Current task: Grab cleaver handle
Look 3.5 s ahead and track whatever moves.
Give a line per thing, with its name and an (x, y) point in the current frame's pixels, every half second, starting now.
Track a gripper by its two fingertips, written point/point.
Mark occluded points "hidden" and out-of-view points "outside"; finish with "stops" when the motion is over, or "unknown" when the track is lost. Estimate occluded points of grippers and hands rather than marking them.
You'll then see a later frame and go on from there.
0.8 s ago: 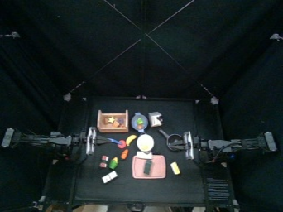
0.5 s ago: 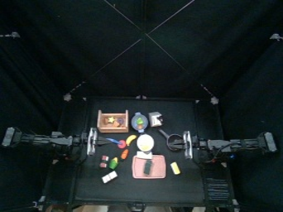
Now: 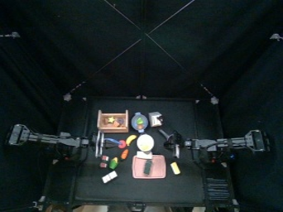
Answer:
right gripper: (163, 143)/(164, 146) (158, 146)/(159, 150) (154, 148)/(154, 154) (154, 149)/(154, 155) (154, 150)/(154, 156) (153, 151)/(153, 155) stops

